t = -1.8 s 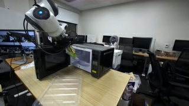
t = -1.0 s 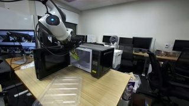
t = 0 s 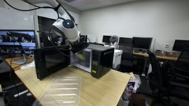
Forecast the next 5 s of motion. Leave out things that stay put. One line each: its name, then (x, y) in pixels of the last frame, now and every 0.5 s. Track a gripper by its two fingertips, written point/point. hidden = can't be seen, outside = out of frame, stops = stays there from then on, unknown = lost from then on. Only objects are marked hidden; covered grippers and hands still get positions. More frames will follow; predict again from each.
green snack packet: (80, 56) (79, 61) (79, 60) (79, 59) (78, 59) (77, 59) (68, 72) stops
gripper: (79, 51)/(76, 52) (78, 56)/(76, 57) (78, 53)/(76, 54) (79, 51)/(76, 52) (77, 54)/(74, 55) (77, 50)/(74, 51) (77, 51)/(71, 53) (77, 53)/(68, 55) (74, 62)/(64, 65) (68, 67)/(58, 68) (66, 69)/(55, 71)

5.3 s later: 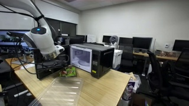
gripper: (65, 70)/(54, 72) (65, 70)/(54, 72) (66, 68)/(56, 70) (64, 67)/(54, 71) (64, 70)/(53, 74) (67, 69)/(57, 73) (68, 69)/(58, 73) (67, 72)/(57, 76) (67, 72)/(57, 76) (68, 71)/(58, 76) (67, 71)/(60, 74)

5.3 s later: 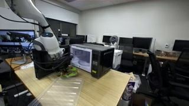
green snack packet: (69, 72) (69, 72) (71, 72) (72, 69) (74, 62) (76, 55) (76, 56) (79, 58) (82, 61) (83, 61) (84, 61)
gripper: (66, 71)/(62, 73) (63, 74)/(63, 74) (65, 69)/(65, 69) (68, 64)/(68, 64) (72, 56)/(71, 56) (73, 50)/(73, 50) (72, 52)/(72, 52) (76, 54)/(76, 54) (78, 58)/(78, 59) (80, 61)/(80, 61) (83, 59)/(82, 59)

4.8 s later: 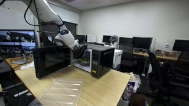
gripper: (82, 59)/(82, 59) (82, 62)/(80, 64) (81, 60)/(75, 64) (68, 66)/(58, 70) (69, 70)/(57, 71) (66, 48)/(54, 47) (56, 28)/(44, 26) (43, 30)/(29, 27) (25, 35)/(8, 30) (16, 43)/(4, 41) (18, 48)/(17, 48)

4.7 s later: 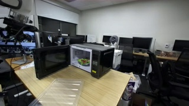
clear plastic lid: (59, 95) (59, 95) (59, 95) (59, 95) (63, 95) (67, 96) (70, 96) stops
black microwave door: (52, 61) (52, 61) (54, 62) (56, 62) (61, 63) (66, 63) (71, 63) (73, 62) (75, 62) (77, 61) (79, 61)
gripper: (15, 46)/(6, 44) (23, 48)/(22, 48) (35, 51)/(35, 51) (43, 52)/(43, 52) (53, 51)/(52, 51) (63, 55)/(62, 55) (70, 56)/(70, 56) (73, 55)/(73, 55) (76, 55)/(76, 55) (77, 54)/(76, 54) (83, 52)/(83, 52)

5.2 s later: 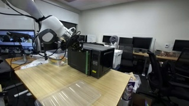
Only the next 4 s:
gripper: (83, 52)/(83, 52) (84, 52)/(83, 52) (83, 52)/(82, 53) (72, 69)/(65, 70) (73, 76)/(64, 75) (76, 77)/(71, 73) (71, 82)/(69, 76) (70, 74)/(63, 70) (68, 69)/(59, 66)

